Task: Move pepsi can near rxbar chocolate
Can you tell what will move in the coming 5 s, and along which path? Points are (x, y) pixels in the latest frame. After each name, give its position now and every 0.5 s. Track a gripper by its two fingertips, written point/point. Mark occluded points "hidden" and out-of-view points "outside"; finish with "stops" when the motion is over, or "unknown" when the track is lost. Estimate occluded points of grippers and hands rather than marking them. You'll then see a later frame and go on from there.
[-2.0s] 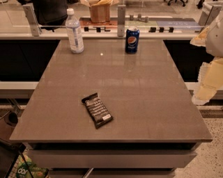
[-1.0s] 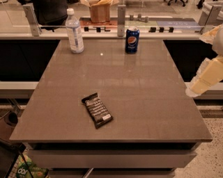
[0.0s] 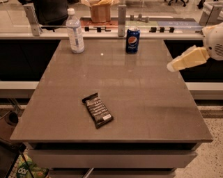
robot gripper: (169, 67)/(202, 30) (160, 57)/(193, 27) (156, 54)/(190, 26) (152, 53)/(184, 26) (139, 51)/(170, 26) (128, 49)/(157, 27) (124, 48)/(151, 28) (123, 47)/(147, 28) (123, 44)/(145, 26) (124, 39)/(137, 28) (123, 37)/(132, 29)

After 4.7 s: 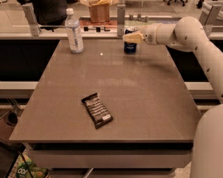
blue pepsi can: (131, 41) (129, 41) (128, 41) (129, 39) (130, 37) (132, 36) (134, 37) (134, 44) (132, 56) (131, 68) (130, 78)
robot gripper: (124, 38)/(134, 29) (123, 37)/(132, 29) (123, 37)/(131, 29) (124, 35)/(132, 27) (125, 32)/(133, 24) (126, 31)/(134, 23) (128, 33)/(136, 24) (128, 40)/(138, 29) (126, 53)/(135, 39) (123, 67)/(133, 51) (123, 78)/(133, 62)

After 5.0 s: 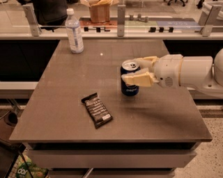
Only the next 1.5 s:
blue pepsi can: (130, 78) (128, 85) (125, 87) (124, 87)
robot gripper: (123, 78)/(133, 62) (120, 86)/(130, 70) (117, 89)/(129, 73) (117, 89)/(128, 73)

